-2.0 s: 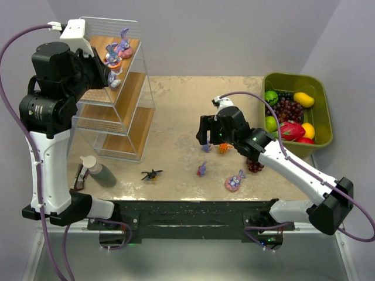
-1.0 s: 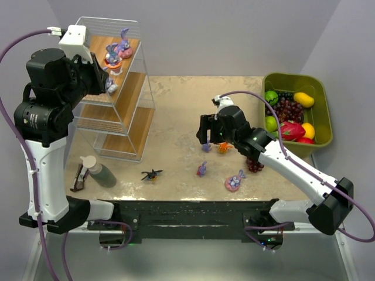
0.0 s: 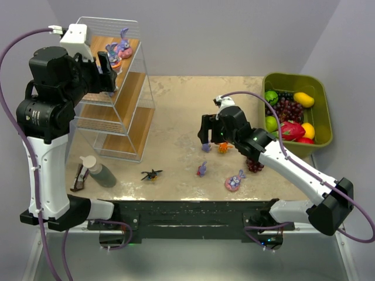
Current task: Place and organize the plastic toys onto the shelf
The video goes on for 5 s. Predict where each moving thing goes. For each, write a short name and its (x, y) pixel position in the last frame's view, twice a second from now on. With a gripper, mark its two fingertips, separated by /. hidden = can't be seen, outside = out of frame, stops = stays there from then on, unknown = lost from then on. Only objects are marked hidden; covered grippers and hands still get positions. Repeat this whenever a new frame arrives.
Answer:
orange dragon toy: (224, 148) (224, 148) (224, 148) (224, 148) (224, 148) (224, 147) (224, 147) (227, 148) (226, 147) (223, 144) (219, 136)
robot's left gripper: (92, 72)/(114, 74) (79, 66)/(109, 66) (98, 63)/(124, 73) (144, 78)/(160, 90) (177, 91)/(193, 103) (178, 94)/(196, 105) (178, 96)/(196, 107) (179, 98)/(198, 109) (180, 100)/(198, 110) (180, 104)/(198, 114) (183, 112)/(200, 123)
robot's right gripper: (199, 134)/(215, 132) (199, 134)/(215, 131) (204, 134)/(220, 133) (219, 149)/(233, 151) (219, 143)/(231, 152) (219, 145)/(228, 155) (218, 142)/(227, 154) (221, 137)/(233, 149) (222, 142)/(231, 151) (219, 141)/(226, 146) (214, 135)/(223, 136)

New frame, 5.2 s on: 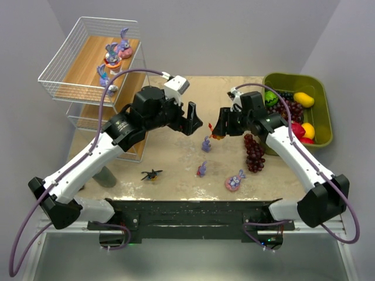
orange dragon toy: (217, 132) (211, 131) (210, 125) (210, 125) (211, 122) (213, 115) (215, 104) (215, 102) (217, 99) (221, 97) (204, 100)
robot's left gripper: (183, 113)/(200, 123) (187, 125)/(203, 127) (196, 119)/(205, 119) (202, 120)/(203, 120) (203, 117)/(205, 117) (204, 111)/(205, 110) (205, 100)/(206, 99) (205, 99)/(206, 99) (206, 98)/(207, 97) (199, 97)/(212, 95) (177, 82)/(194, 88)
robot's right gripper: (214, 133)/(222, 132) (209, 128)/(216, 126) (208, 125)/(214, 122) (208, 124)/(214, 121) (209, 120)/(218, 114) (216, 114)/(227, 104) (216, 108)/(223, 95) (212, 105)/(218, 94) (214, 102)/(217, 95) (218, 97)/(223, 92) (215, 97)/(221, 93)

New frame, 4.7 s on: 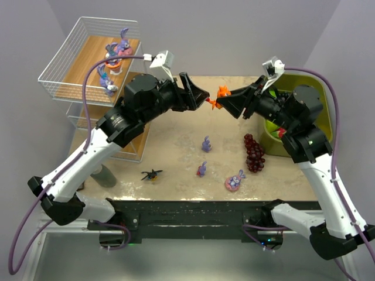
orange dragon toy: (221, 98) (190, 102) (160, 91) (143, 81) (137, 81) (133, 82) stops
robot's left gripper: (190, 93)/(206, 93) (154, 72)/(174, 81) (85, 71)/(109, 72) (73, 71)/(100, 65) (65, 70)/(94, 62) (69, 72)/(98, 65) (71, 73)/(100, 66) (71, 74)/(99, 67) (70, 75)/(99, 68) stops
robot's right gripper: (218, 98)/(224, 93) (197, 99)/(202, 96) (158, 94)/(163, 90) (140, 83)/(145, 79) (135, 80)/(139, 75) (129, 85)/(132, 79) stops

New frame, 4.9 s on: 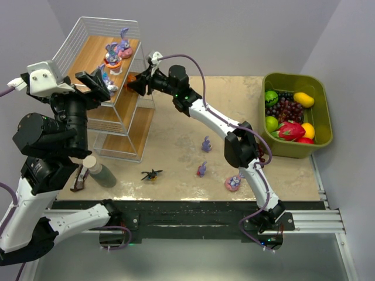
robot's left gripper: (68, 77)/(97, 69) (68, 78)/(97, 71) (68, 79)/(97, 72) (67, 79)/(96, 72) (64, 81)/(94, 73) (72, 86)/(101, 79) (84, 91)/(112, 86) (106, 108)/(133, 107) (110, 114)/(135, 113) (111, 117)/(136, 116) (111, 115)/(137, 116)
robot's right gripper: (128, 85)/(132, 79) (127, 85)/(132, 78) (126, 86)/(134, 76) (127, 88)/(135, 77) (129, 84)/(138, 72) (150, 92)/(163, 79) (158, 140)/(169, 126) (153, 179)/(162, 165) (149, 183)/(163, 175) (146, 184)/(161, 178) (141, 181)/(156, 177)

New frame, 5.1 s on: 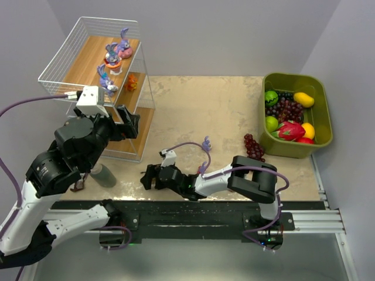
black winged toy: (151, 176) (149, 176) (150, 170) (154, 124) (133, 108) (127, 113) (122, 115) (119, 114) stops
robot's left gripper: (111, 115)/(138, 115) (111, 113)/(137, 114) (109, 112)/(136, 113) (101, 109)/(128, 110) (95, 103)/(124, 103) (89, 102)/(118, 101) (83, 102)/(112, 101) (79, 102)/(109, 101) (79, 104)/(108, 102) (75, 105)/(105, 103) (67, 104)/(96, 101)
robot's right gripper: (141, 179)/(156, 176) (144, 174)/(154, 173) (146, 168)/(156, 166) (152, 123)/(162, 121) (130, 107)/(140, 104) (125, 113)/(135, 110) (120, 113)/(129, 110) (115, 116)/(124, 112) (116, 116)/(125, 111) (114, 116)/(125, 110) (113, 114)/(126, 108)

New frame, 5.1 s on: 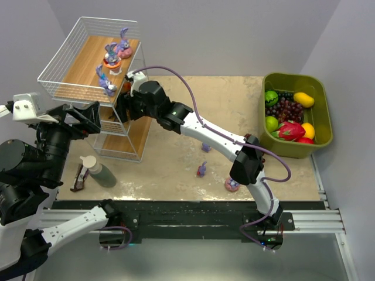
purple and white bunny toy: (105, 81) (106, 81) (108, 82) (108, 84) (111, 85) stops
black winged toy: (117, 115) (117, 115) (117, 116) (118, 118) (120, 120) stops
robot's right gripper: (113, 114)/(125, 108) (111, 113)/(126, 106) (111, 113)/(129, 105) (114, 114)/(131, 105) (115, 114)/(133, 106) (113, 110)/(130, 102) (116, 110)/(133, 103) (117, 110)/(134, 103) (116, 110)/(133, 103) (115, 108)/(133, 101) (116, 105)/(133, 99)

